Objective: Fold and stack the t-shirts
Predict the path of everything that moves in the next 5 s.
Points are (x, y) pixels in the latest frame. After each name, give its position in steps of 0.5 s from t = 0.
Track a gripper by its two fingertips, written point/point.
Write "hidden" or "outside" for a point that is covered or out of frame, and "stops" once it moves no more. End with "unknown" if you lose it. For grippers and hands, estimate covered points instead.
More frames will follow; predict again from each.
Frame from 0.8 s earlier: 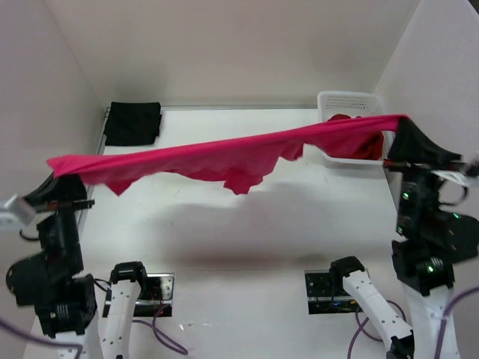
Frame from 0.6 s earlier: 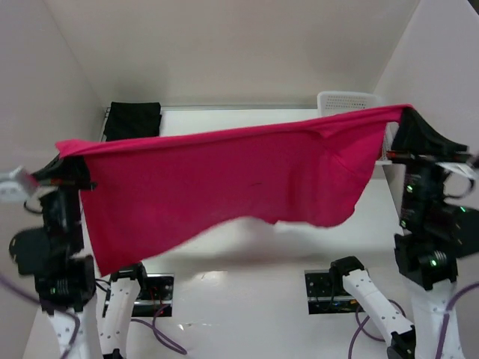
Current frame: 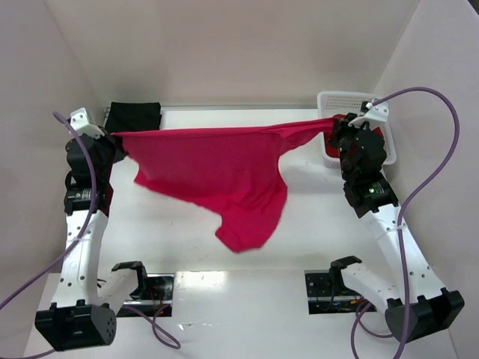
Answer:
pink t-shirt: (222, 172) (225, 157) (220, 182) (218, 182) (215, 171) (210, 156) (205, 147) (201, 144) (220, 105) (217, 179) (223, 190)
robot's left gripper: (119, 137)/(119, 137) (77, 129)/(77, 129) (92, 135)/(92, 135) (118, 137)/(118, 137) (133, 136)/(133, 136) (132, 102)/(132, 102) (127, 96)/(127, 96) (129, 90)/(129, 90) (76, 98)/(76, 98) (67, 151)/(67, 151) (101, 156)/(101, 156)
robot's right gripper: (338, 119)/(338, 119) (380, 98)/(380, 98) (377, 103)/(377, 103) (330, 120)/(330, 120) (315, 131)/(315, 131) (309, 103)/(309, 103) (297, 93)/(297, 93) (293, 85)/(293, 85) (375, 65)/(375, 65) (388, 102)/(388, 102) (346, 117)/(346, 117)

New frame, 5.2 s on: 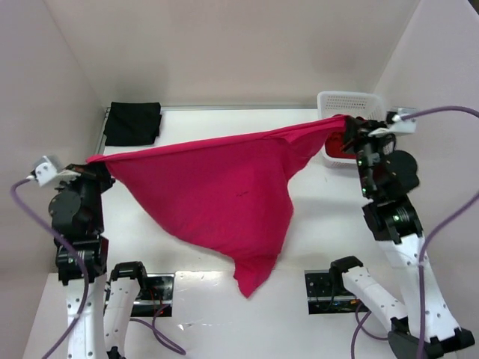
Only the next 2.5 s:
pink t-shirt: (225, 190) (215, 181) (224, 170) (214, 180) (209, 179) (207, 174)
robot's left gripper: (100, 155)/(100, 155) (109, 147)/(109, 147) (82, 145)/(82, 145) (127, 143)/(127, 143) (140, 143)/(140, 143) (133, 128)/(133, 128)
robot's right gripper: (349, 115)/(349, 115) (330, 124)/(330, 124) (379, 108)/(379, 108) (320, 121)/(320, 121) (302, 127)/(302, 127) (290, 120)/(290, 120)

